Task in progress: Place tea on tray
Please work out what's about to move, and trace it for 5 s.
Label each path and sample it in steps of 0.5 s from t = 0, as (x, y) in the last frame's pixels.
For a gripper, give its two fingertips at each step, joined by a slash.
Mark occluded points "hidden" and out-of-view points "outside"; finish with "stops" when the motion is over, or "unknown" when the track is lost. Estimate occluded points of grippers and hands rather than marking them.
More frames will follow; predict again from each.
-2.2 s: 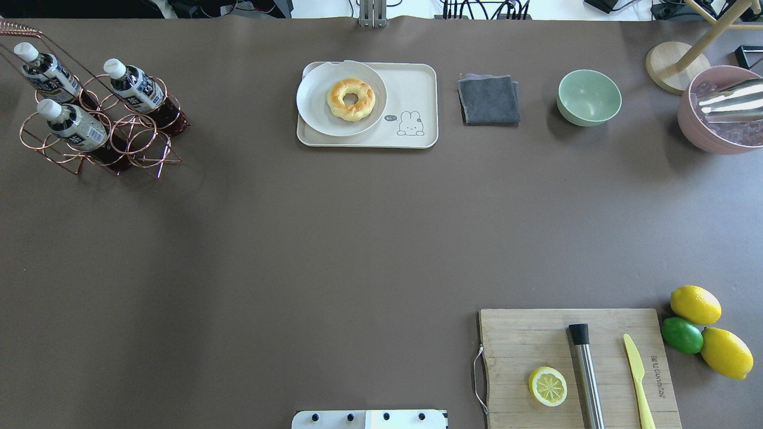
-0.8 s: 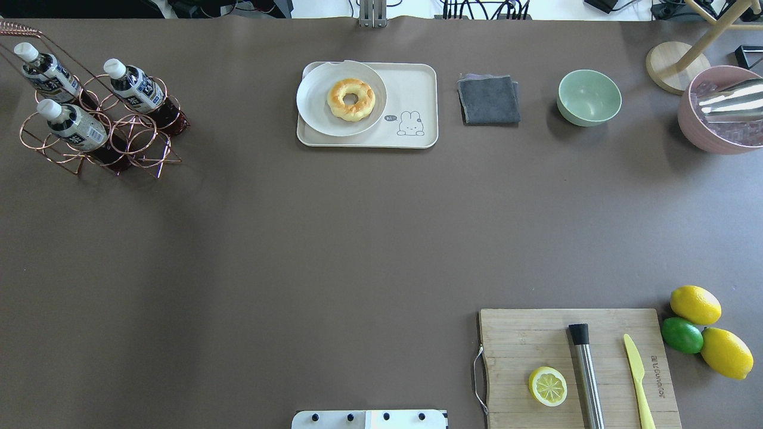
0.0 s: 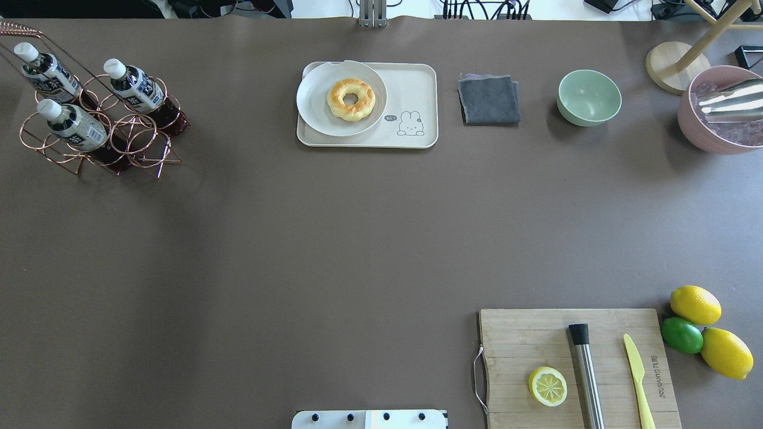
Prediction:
robot's left gripper: outside outside outside outside outside (8, 126)/(53, 132) (41, 127)/(86, 134) (41, 114)/(86, 120) (30, 102)/(75, 110) (38, 100)/(78, 106) (52, 104)/(69, 107)

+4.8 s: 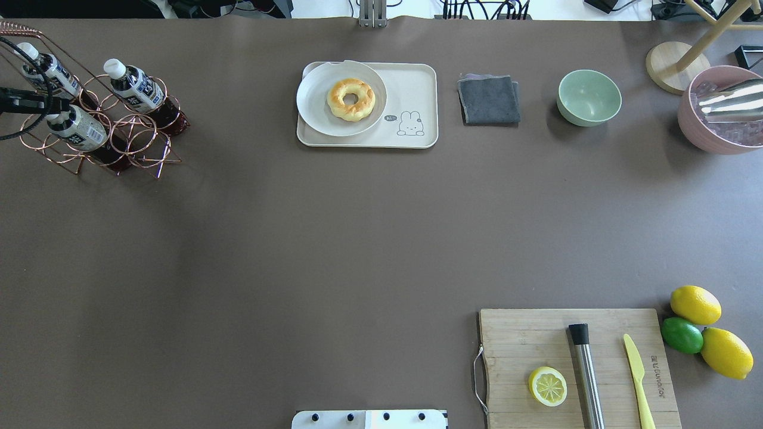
tea bottle with white cap: (87, 136) (84, 131) (66, 108) (46, 92) (115, 128) (185, 165) (247, 197) (290, 217) (333, 238) (365, 255) (364, 263)
robot's left gripper: (52, 102)/(72, 106) (52, 104)/(69, 107) (26, 65)/(44, 67) outside/(1, 36) outside/(5, 46) (106, 95)/(129, 94) (221, 148)/(244, 146) (305, 183)/(327, 181) (347, 207)/(368, 206) (353, 216)/(374, 215) (352, 223)/(372, 222)

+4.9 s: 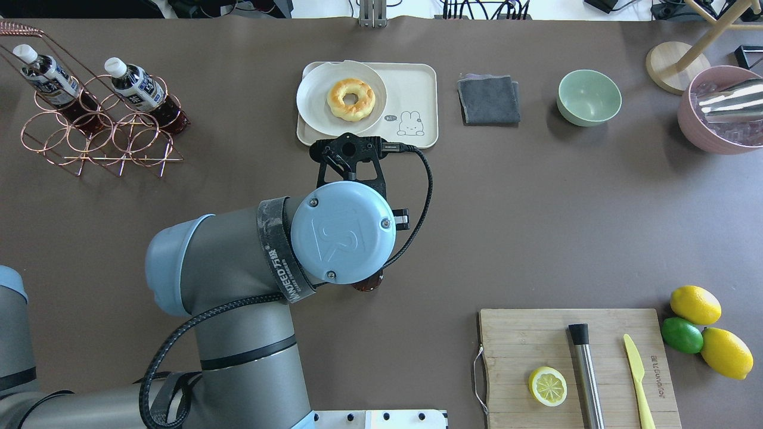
robot's left gripper: (352, 222)/(372, 221) (354, 227)/(374, 226) (352, 228)/(373, 227) (338, 228)/(385, 225) (295, 206)/(353, 206) (221, 168)/(278, 175) (152, 155)/(203, 165) (72, 153)/(119, 165) (19, 150)/(66, 164) (15, 149)/(63, 163) (11, 147)/(59, 161)
robot's right gripper: outside outside outside outside outside (657, 168)/(704, 169) (504, 190)/(558, 195) (403, 221)/(460, 229) (348, 241)/(406, 249) (336, 253)/(384, 259) (340, 252)/(379, 256)

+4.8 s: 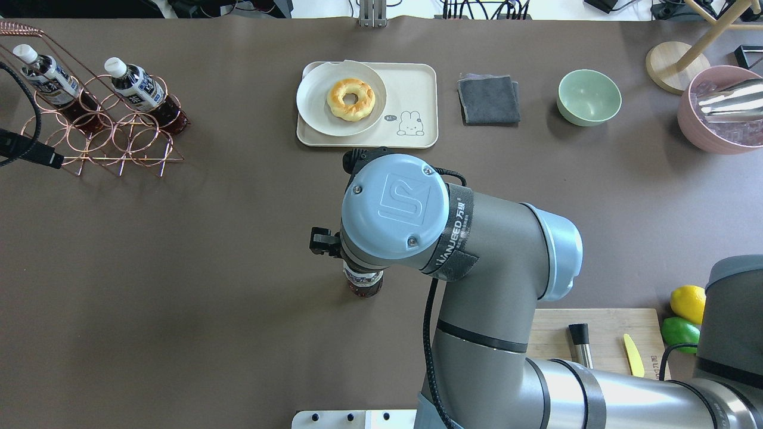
tea bottle with white cap: (364, 268) (359, 262) (364, 233) (383, 167) (402, 101) (416, 64) (418, 61) (416, 69) (415, 72) stops
robot's left gripper: (12, 148)/(60, 161) (10, 148)/(57, 162) outside/(47, 169) outside outside outside stops
robot's right gripper: (337, 253)/(383, 258) (348, 252)/(371, 254) (350, 225)/(372, 228) (390, 137)/(411, 139) (399, 57)/(418, 59) (416, 31)/(434, 32) (415, 36)/(432, 36) (413, 38)/(430, 39) (411, 40)/(428, 41) (409, 41)/(428, 41) (400, 27)/(440, 30)

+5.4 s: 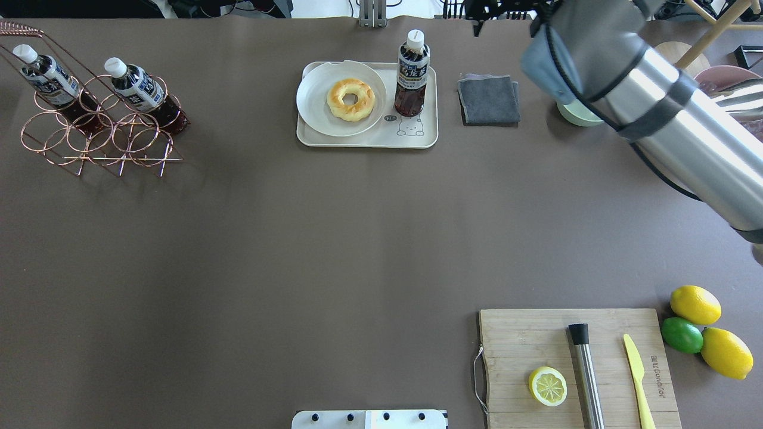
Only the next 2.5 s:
robot's right gripper: (476, 35)/(528, 35) (632, 69)/(682, 62) outside outside outside outside

